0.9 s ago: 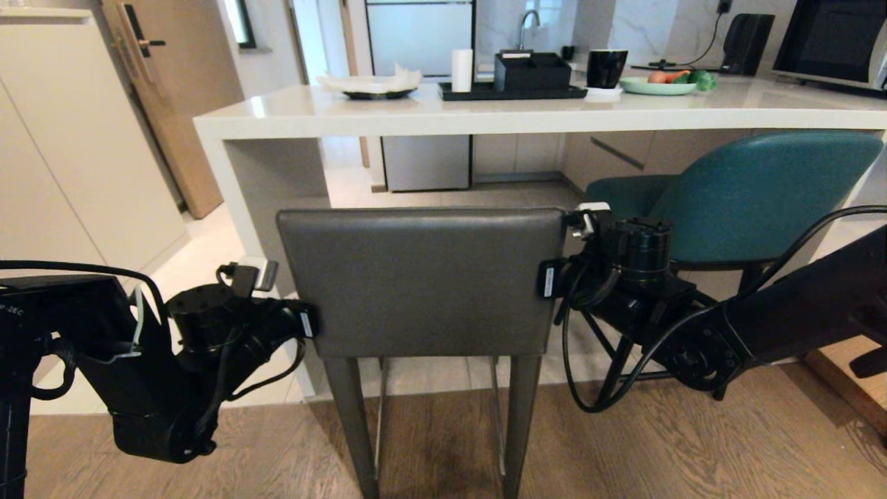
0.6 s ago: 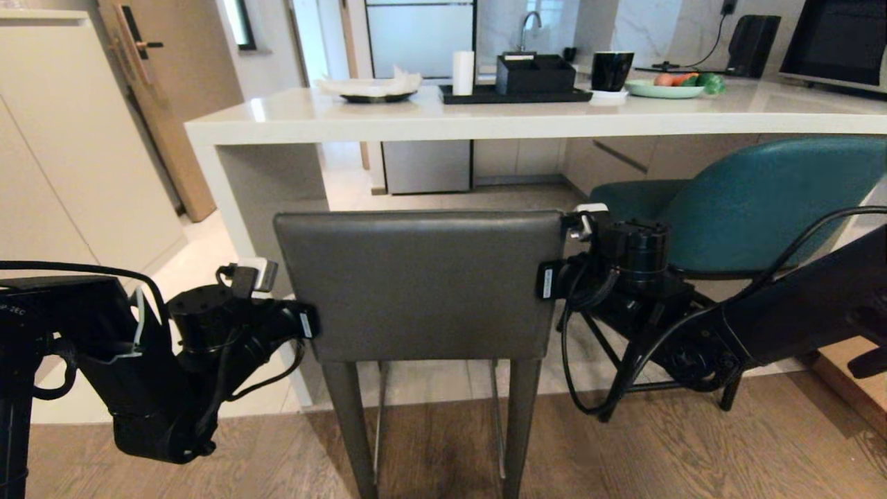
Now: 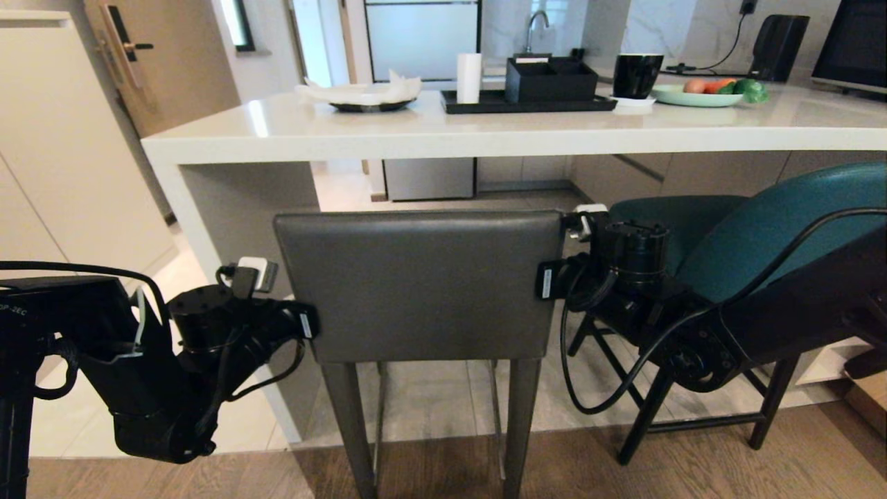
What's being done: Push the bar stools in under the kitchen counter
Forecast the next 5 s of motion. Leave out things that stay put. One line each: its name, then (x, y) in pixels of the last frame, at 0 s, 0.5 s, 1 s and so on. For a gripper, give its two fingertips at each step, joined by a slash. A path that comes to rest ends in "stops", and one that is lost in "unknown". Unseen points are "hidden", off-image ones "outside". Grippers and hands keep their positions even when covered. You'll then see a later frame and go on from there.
robot's left gripper: (326, 284)/(327, 285) (325, 285)/(326, 285) (323, 289)/(324, 290) (298, 310)/(300, 310) (250, 329)/(252, 329) (133, 299)/(136, 299) outside outside outside outside outside
robot's right gripper: (535, 256)/(536, 255) (535, 256)/(536, 256) (536, 260)/(537, 260) (561, 260)/(562, 260) (638, 264)/(639, 264) (836, 272)/(838, 272) outside outside outside outside outside

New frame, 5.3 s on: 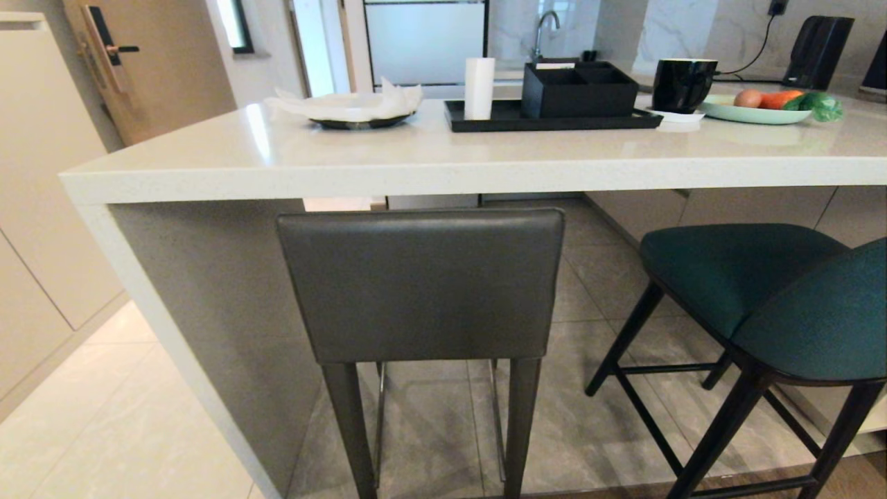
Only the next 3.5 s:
grey leather bar stool: (423, 334) (423, 332) (424, 317) (422, 300) (387, 298) (367, 308) (354, 323) (342, 337)

